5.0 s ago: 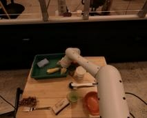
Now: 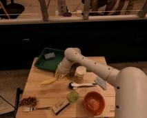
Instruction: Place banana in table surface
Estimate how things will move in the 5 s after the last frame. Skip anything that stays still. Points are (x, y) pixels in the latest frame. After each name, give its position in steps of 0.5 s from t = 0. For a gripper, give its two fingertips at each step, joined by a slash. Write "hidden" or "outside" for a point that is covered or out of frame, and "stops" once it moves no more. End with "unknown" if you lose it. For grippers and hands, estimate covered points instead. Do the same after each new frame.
yellow banana: (49, 81) (49, 82) (50, 82) (51, 83) (51, 83) (52, 83) (52, 84) (53, 84) (53, 85) (54, 85) (54, 86)
robot's right gripper: (57, 80)/(56, 79) (57, 82)/(56, 81) (58, 83)/(57, 82) (59, 83)/(58, 82) (60, 84)/(58, 82) (61, 84)/(59, 82) (62, 85)/(59, 82) (62, 85)/(59, 82) stops

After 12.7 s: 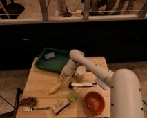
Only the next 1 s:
robot's right gripper: (64, 86)/(58, 81) (67, 87)/(56, 79) (68, 88)/(56, 79)

